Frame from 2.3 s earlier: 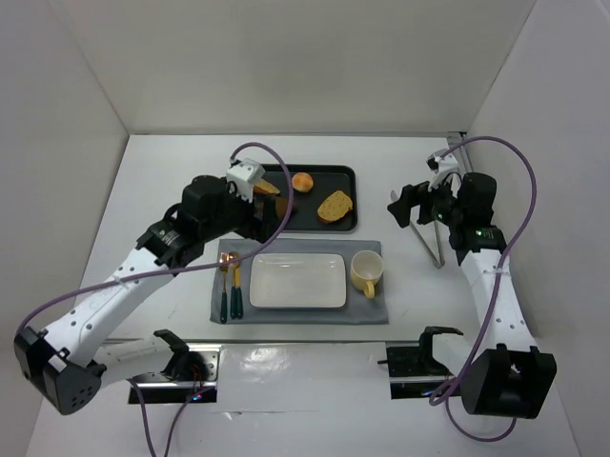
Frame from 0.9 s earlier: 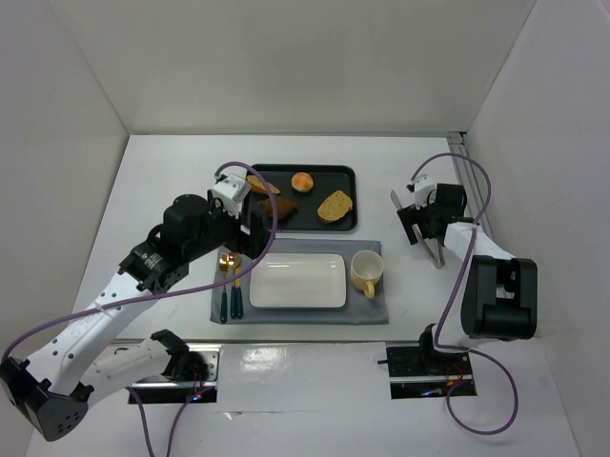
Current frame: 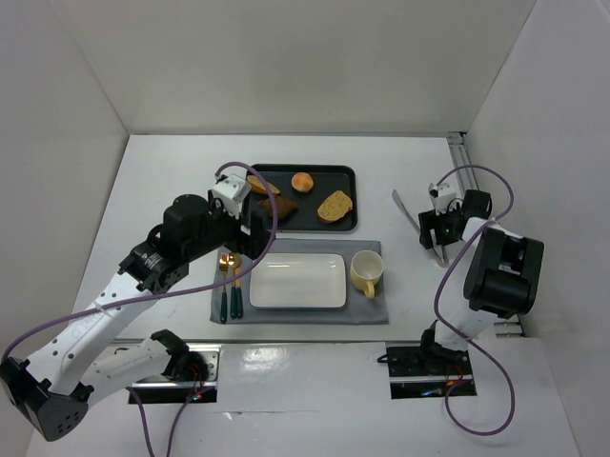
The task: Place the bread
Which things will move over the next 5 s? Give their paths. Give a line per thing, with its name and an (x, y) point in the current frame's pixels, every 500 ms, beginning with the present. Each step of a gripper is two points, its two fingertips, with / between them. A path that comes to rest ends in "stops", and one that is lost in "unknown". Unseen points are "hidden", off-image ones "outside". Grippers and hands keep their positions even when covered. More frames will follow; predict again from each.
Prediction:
round bread bun: (302, 182) (302, 182) (302, 182) (302, 182) (302, 182) (298, 184) (294, 186) stops
metal tongs: (429, 228) (431, 226) (416, 210) (385, 181) (353, 185) (343, 186) (336, 186) (332, 186) (329, 187) (325, 189) (325, 190)
robot's right gripper: (421, 240)/(442, 233) (426, 237)/(432, 235) (426, 209)/(435, 204) (388, 193)/(398, 184) (351, 194)/(360, 184) (342, 194)/(351, 184) (335, 197)/(344, 186) (334, 197)/(343, 186) (331, 196)/(339, 184) (327, 201)/(336, 188) (328, 200)/(337, 187)

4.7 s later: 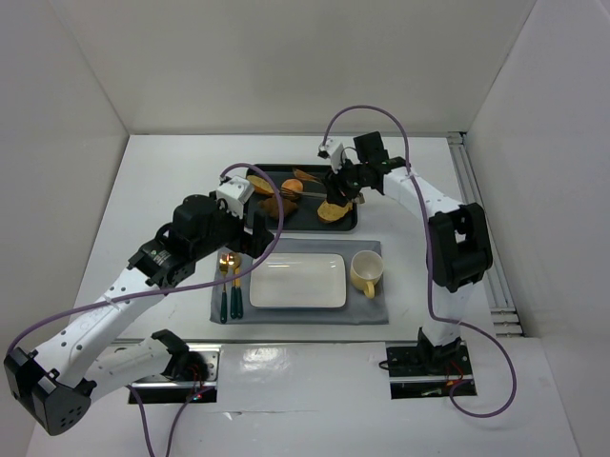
round bread bun: (292, 189) (293, 189) (294, 187) (295, 186) (295, 185) (296, 181) (296, 174) (294, 205) (289, 262) (292, 280) (295, 279)
metal tongs: (324, 189) (325, 190) (327, 194) (328, 195) (329, 196) (331, 194) (336, 189) (337, 212) (333, 255) (334, 261) (335, 251)
robot's right gripper: (327, 201)/(336, 188) (328, 201)/(338, 188) (331, 206)/(341, 194) (333, 206)/(343, 194) (333, 209)/(344, 196) (334, 206)/(341, 198) (342, 187)/(350, 177) (355, 231)/(359, 219) (346, 267)/(346, 254) (348, 275)/(348, 257) (349, 269)/(350, 248)

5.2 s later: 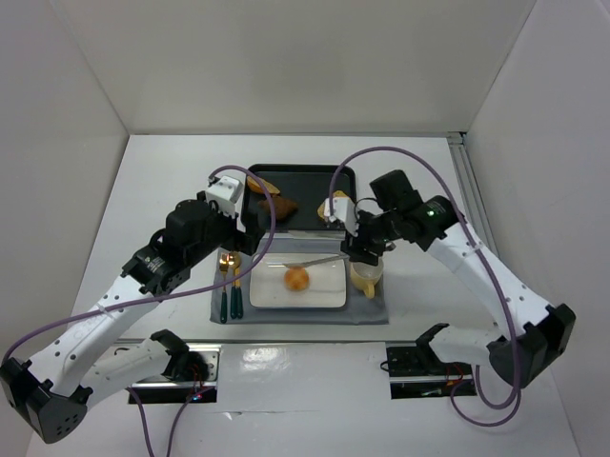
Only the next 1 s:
metal tongs: (335, 248) (430, 210) (434, 231)
robot's right gripper: (350, 259)/(353, 237) (422, 217)/(440, 208) (424, 243)/(445, 239)

